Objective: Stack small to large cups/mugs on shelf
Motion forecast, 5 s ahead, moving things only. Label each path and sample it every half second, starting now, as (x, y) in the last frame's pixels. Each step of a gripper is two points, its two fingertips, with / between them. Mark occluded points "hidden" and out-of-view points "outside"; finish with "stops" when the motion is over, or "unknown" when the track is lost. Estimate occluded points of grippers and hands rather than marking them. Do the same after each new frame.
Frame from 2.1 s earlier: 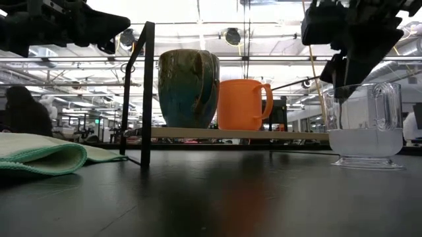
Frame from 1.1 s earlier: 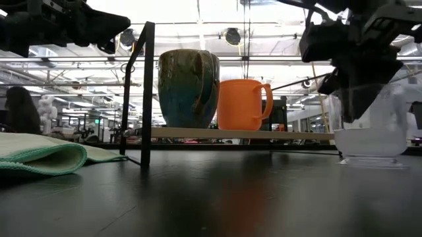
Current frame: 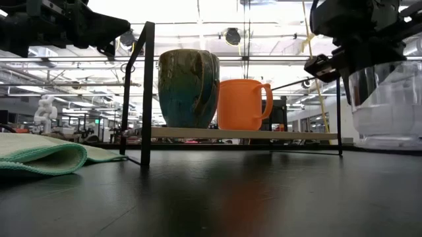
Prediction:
clear plastic mug: (389, 105) (366, 100) (342, 95) (328, 83) (319, 66) (301, 71) (289, 78) (282, 81) (276, 85) (273, 93) (277, 101)
right gripper: (357, 106)/(350, 104) (338, 99)/(332, 98) (319, 93)/(314, 91) (307, 81)/(303, 80) (300, 66)/(296, 64) (285, 72)/(282, 70) (274, 80)/(271, 78) (268, 82)/(264, 80) (263, 84)/(260, 82) (262, 91)/(258, 90) (265, 98)/(261, 97)

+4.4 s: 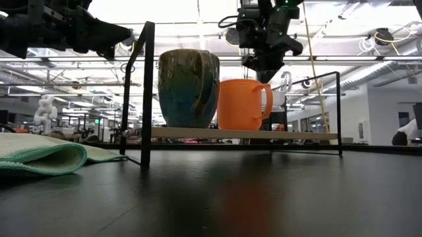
clear plastic mug: (272, 92) (276, 99) (279, 107) (281, 112) stops
left gripper: (131, 32)/(129, 35) (131, 32)/(129, 35) (131, 32)/(129, 35) (131, 32)/(129, 35) (131, 32)/(129, 35) (131, 32)/(129, 35) (131, 32)/(129, 35) (130, 32)/(128, 35) (125, 31)/(124, 34) (117, 31)/(116, 34) (98, 32)/(97, 35)
right gripper: (261, 90)/(258, 88) (264, 97)/(261, 96) (268, 104)/(264, 103) (270, 108)/(265, 107) (271, 108)/(264, 107) (271, 104)/(262, 103) (270, 99)/(261, 98) (271, 89)/(263, 88) (283, 65)/(277, 63) (296, 44)/(292, 42) (313, 38)/(311, 35)

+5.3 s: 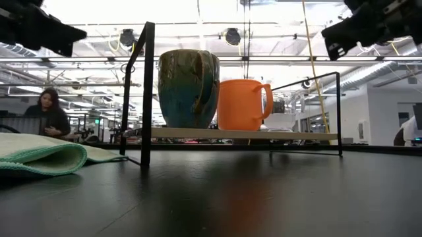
left gripper: (86, 33)/(85, 36) (78, 26)/(77, 30) (76, 32)/(75, 35) (85, 41)/(84, 44) (95, 49)/(94, 52) (103, 57)/(101, 60) (102, 61)/(101, 64) stops
right gripper: (323, 34)/(322, 31) (331, 41)/(330, 38) (333, 47)/(332, 44) (334, 50)/(333, 47) (334, 53)/(334, 50) stops

